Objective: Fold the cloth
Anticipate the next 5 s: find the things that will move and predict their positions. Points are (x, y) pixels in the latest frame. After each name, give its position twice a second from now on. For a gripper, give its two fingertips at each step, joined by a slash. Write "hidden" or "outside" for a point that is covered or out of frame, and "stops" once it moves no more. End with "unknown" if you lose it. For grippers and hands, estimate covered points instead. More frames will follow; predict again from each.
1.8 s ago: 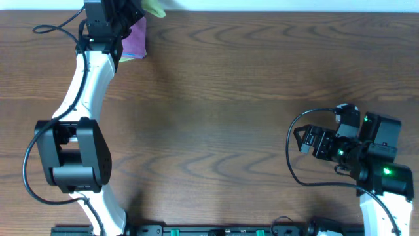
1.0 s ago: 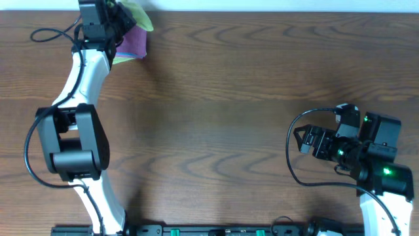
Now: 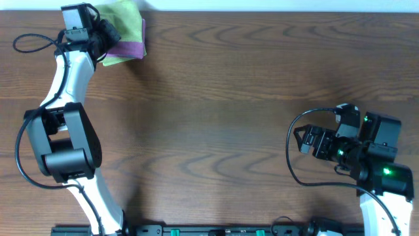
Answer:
robot's left gripper: (112, 33)/(113, 32) (110, 39)/(111, 38) (105, 42)/(113, 36) (100, 44)/(114, 35) (96, 50)/(117, 37) (86, 48)/(112, 34) (93, 49)/(119, 35) (118, 50)/(142, 37) (132, 54)/(160, 48) (118, 100)/(150, 99) (117, 134)/(150, 140)

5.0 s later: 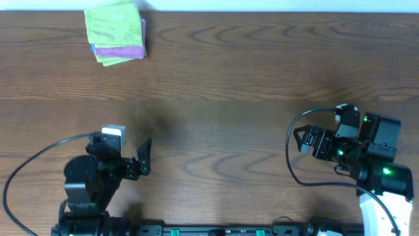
robot's left gripper: (117, 134)/(150, 140) (115, 153)/(147, 158) (115, 162)/(147, 166) (107, 164)/(139, 164) stops
robot's right gripper: (296, 131)/(324, 138) (296, 131)/(324, 138) (296, 131)/(324, 138) (296, 131)/(324, 138) (296, 131)/(324, 138) (293, 130)/(325, 130) (282, 152)/(313, 148) (287, 147)/(321, 143) (291, 145)/(327, 142) stops

